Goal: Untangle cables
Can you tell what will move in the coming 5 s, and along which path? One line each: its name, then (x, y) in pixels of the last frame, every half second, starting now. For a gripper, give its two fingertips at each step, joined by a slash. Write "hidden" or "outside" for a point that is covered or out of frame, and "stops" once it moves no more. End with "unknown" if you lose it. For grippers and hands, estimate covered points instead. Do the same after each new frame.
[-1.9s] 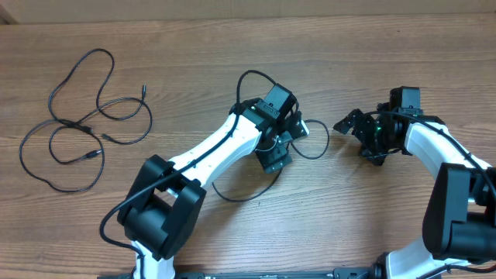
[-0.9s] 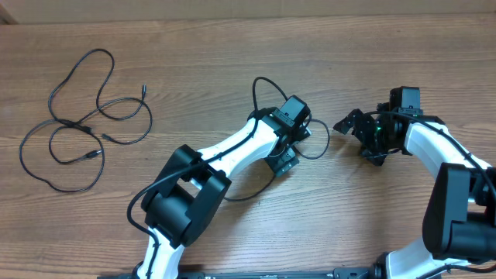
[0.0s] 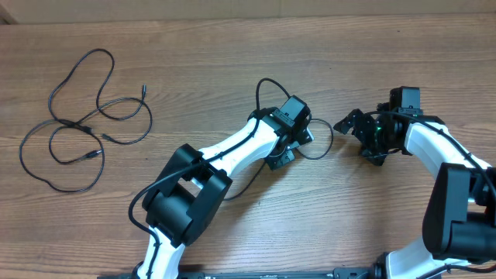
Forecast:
short black USB cable: (278, 157) (278, 156) (278, 155) (255, 124) (208, 89) (174, 109) (140, 128) (120, 139) stops
robot's left gripper: (274, 154)/(274, 154) (275, 151)/(275, 151) (276, 149)/(276, 149) (270, 100)/(270, 100) (152, 66)/(153, 66) (105, 88)/(106, 88) (88, 109)/(118, 83) stops

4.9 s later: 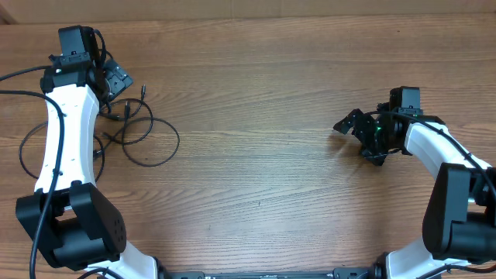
robot's left gripper: (88, 110)/(117, 83) (88, 110)/(117, 83) (89, 110)/(118, 84) (82, 105)/(112, 77) (71, 101)/(102, 71) (75, 126)/(109, 98) (79, 134)/(113, 107) (102, 131)/(136, 107) (143, 125)/(178, 112) (154, 141)/(188, 131) (151, 158)/(186, 149)

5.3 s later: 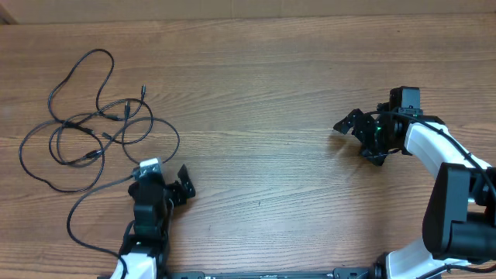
robot's left gripper: (149, 179)/(183, 169) (141, 194)/(175, 183) (137, 168)/(177, 165) (135, 164)/(176, 163) stops
robot's right gripper: (337, 128)/(359, 151) (337, 128)/(359, 150) (337, 128)/(359, 150) (337, 128)/(359, 150) (337, 128)/(359, 150) (337, 128)/(359, 150) (337, 128)/(359, 150) (341, 121)/(364, 143) (365, 93)/(392, 111) (378, 105)/(408, 117) (374, 138)/(404, 143)

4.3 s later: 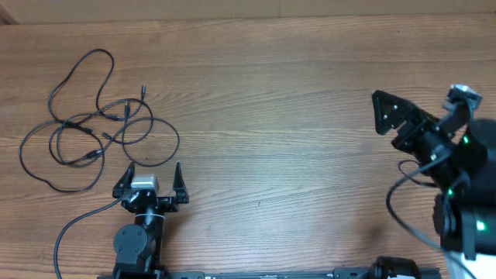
robot's right gripper: (377, 97)/(406, 110) (376, 129)/(407, 138) (367, 154)/(399, 152) (383, 155)/(417, 143) (382, 153)/(416, 144) (350, 159)/(389, 155) stops

